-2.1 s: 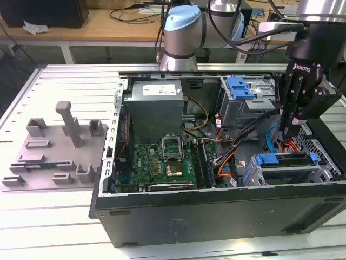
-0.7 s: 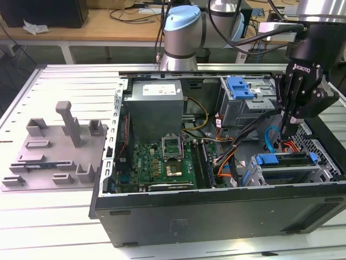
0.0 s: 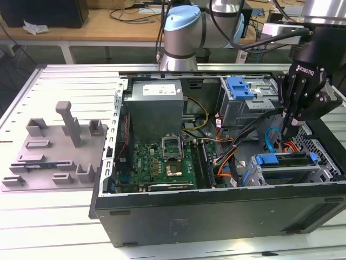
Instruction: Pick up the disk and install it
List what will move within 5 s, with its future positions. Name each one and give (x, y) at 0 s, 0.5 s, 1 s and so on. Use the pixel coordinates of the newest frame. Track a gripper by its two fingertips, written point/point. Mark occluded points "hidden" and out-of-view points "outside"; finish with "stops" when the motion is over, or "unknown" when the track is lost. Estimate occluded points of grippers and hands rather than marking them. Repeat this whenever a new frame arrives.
gripper: (286, 132)/(288, 134) (287, 133)/(289, 135) (288, 136)/(290, 138) (289, 137)/(291, 139) (289, 137)/(290, 140) (289, 139)/(291, 141) (292, 141)/(294, 143) (292, 141)/(294, 144) (294, 145)/(296, 148) stops

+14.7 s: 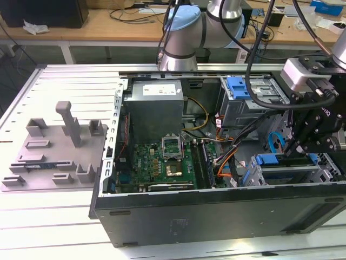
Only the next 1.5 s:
gripper: (288, 151)/(290, 154) (290, 143)/(295, 151) (291, 137)/(296, 145) (286, 135)/(291, 142)

